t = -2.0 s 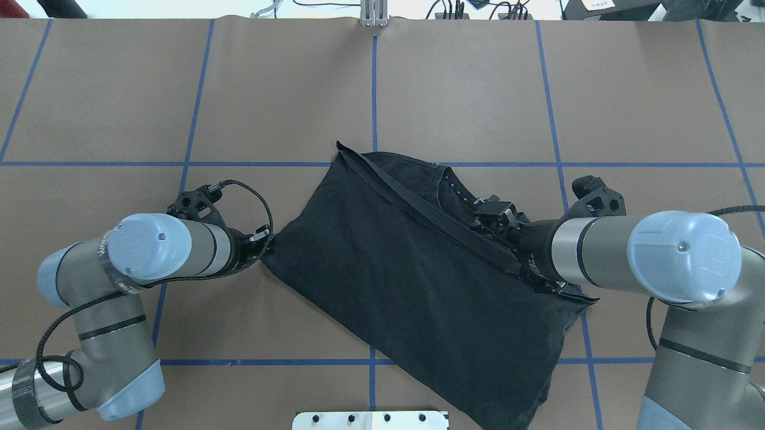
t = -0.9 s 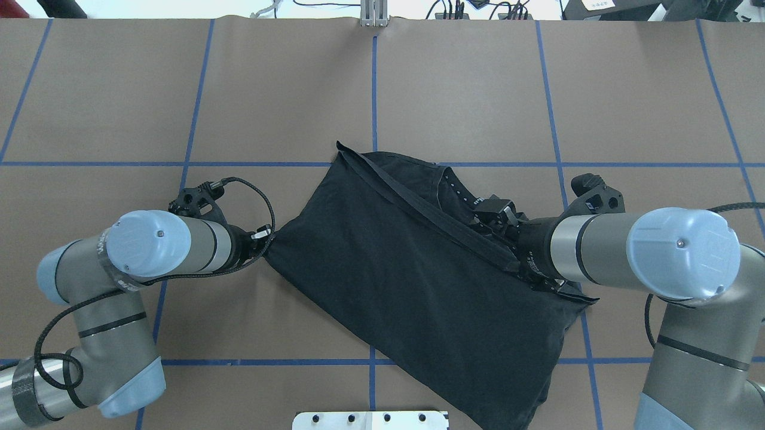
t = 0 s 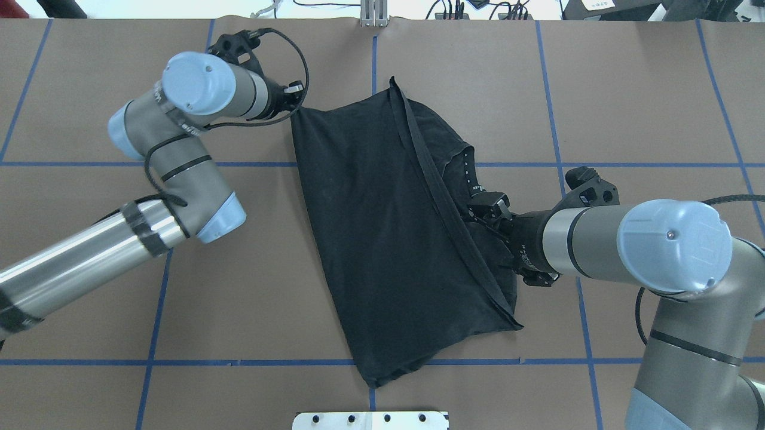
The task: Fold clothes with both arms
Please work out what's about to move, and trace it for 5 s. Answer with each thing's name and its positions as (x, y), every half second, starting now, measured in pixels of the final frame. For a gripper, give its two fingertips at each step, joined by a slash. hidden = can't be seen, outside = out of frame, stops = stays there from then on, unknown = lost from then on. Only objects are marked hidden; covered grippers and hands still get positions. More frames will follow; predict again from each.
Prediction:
black t-shirt: (396, 225) (380, 187) (379, 189) (379, 189) (379, 189) (379, 189) (379, 189) (379, 189) (379, 189) (382, 191) (390, 198)
robot's left gripper: (293, 104)/(293, 104) (314, 49)/(315, 49) (290, 60)/(308, 53) (249, 96)/(278, 85) (203, 134)/(232, 122) (188, 146)/(217, 134) stops
robot's right gripper: (468, 218)/(500, 259) (464, 214)/(495, 255) (441, 214)/(474, 253) (424, 269)/(470, 279) (427, 300)/(457, 284) (434, 299)/(450, 286) (439, 298)/(453, 285) (444, 295)/(451, 288) (448, 291)/(449, 291) (464, 284)/(464, 284) (481, 303)/(482, 302)

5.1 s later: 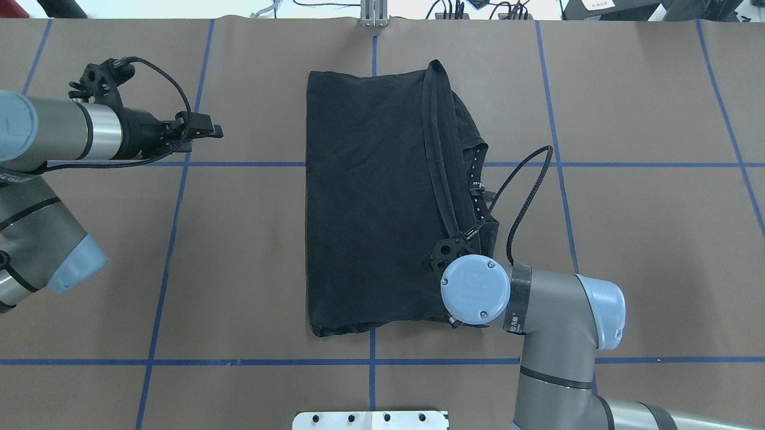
robot's right gripper: (482, 304)/(483, 304) (477, 299)/(488, 292) (450, 290)/(496, 286) (448, 274)/(485, 299) (449, 280)/(482, 309) (451, 281)/(482, 309) (453, 281)/(481, 306) (458, 284)/(477, 301) (467, 291)/(469, 294) (465, 284)/(467, 285) (465, 283)/(466, 284)

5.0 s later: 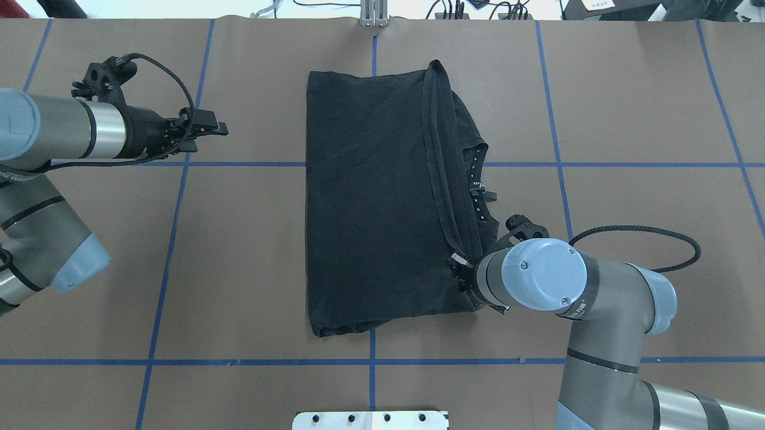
black t-shirt: (392, 199) (392, 201) (396, 204) (397, 205) (397, 205) (397, 205) (397, 205) (398, 208) (402, 205) (407, 201) (411, 198)
robot's left gripper: (199, 146)/(227, 130) (238, 179)/(261, 151) (274, 244)/(295, 215) (294, 312)/(315, 287) (309, 341)/(327, 320) (316, 345)/(334, 326) (328, 336)/(329, 335) (329, 335)/(330, 334) (325, 340)/(326, 339) (331, 332)/(332, 331) (334, 236)/(334, 235)
robot's right gripper: (465, 283)/(466, 284) (467, 287)/(468, 288) (476, 291)/(477, 292) (478, 293)/(479, 294) (478, 293)/(479, 294) (478, 293)/(479, 294) (477, 293)/(479, 294) (477, 292)/(479, 294) (488, 307)/(489, 308) (497, 312)/(499, 314) (486, 241)/(487, 242)

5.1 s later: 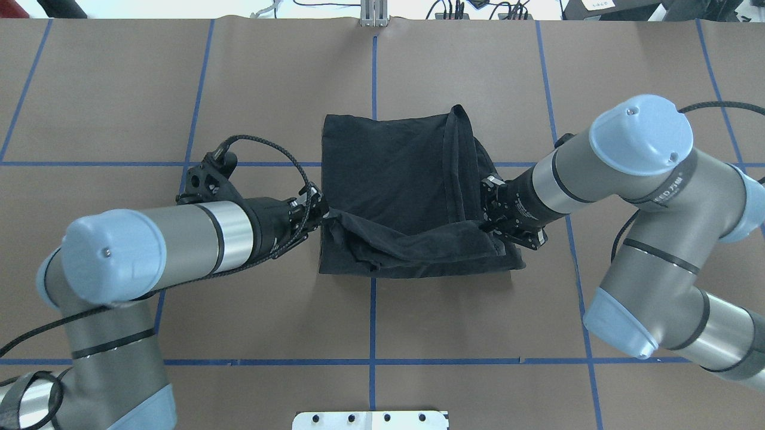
black t-shirt: (412, 197) (412, 191) (412, 185) (412, 178) (414, 165) stops
robot's left gripper: (332, 216)/(333, 215) (326, 176)/(327, 175) (324, 148)/(325, 147) (325, 131)/(325, 130) (319, 101)/(324, 97) (293, 78)/(319, 52) (277, 89)/(304, 63) (253, 89)/(282, 65) (237, 88)/(267, 63) (232, 90)/(262, 65) (223, 94)/(255, 72)
robot's right gripper: (484, 228)/(485, 229) (475, 187)/(476, 188) (466, 149)/(467, 150) (459, 129)/(460, 130) (455, 103)/(456, 104) (458, 52)/(482, 72) (455, 61)/(489, 87) (441, 115)/(459, 126) (437, 125)/(437, 125) (450, 87)/(450, 87) (485, 49)/(485, 49)

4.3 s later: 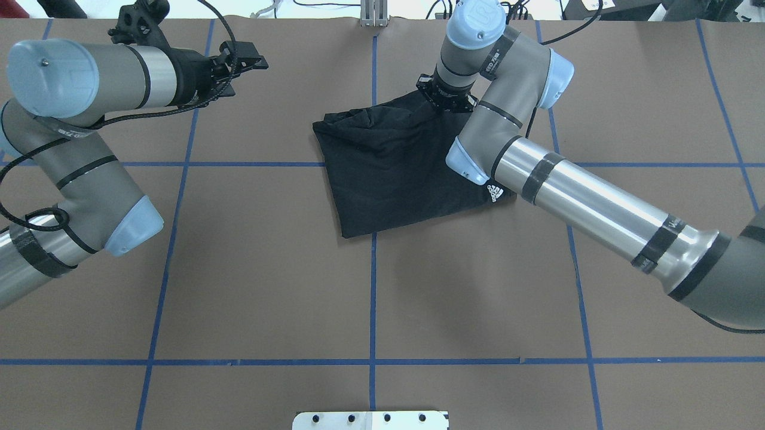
robot's left gripper: (234, 88)/(265, 63) (229, 92)/(259, 68) (212, 96)/(246, 81) (144, 97)/(177, 97) (69, 136)/(77, 138) outside outside outside outside outside outside
robot's right gripper: (441, 109)/(441, 109) (464, 62)/(464, 62) (541, 51)/(541, 51) (660, 68)/(661, 69) (745, 144)/(763, 145) outside outside outside outside outside outside

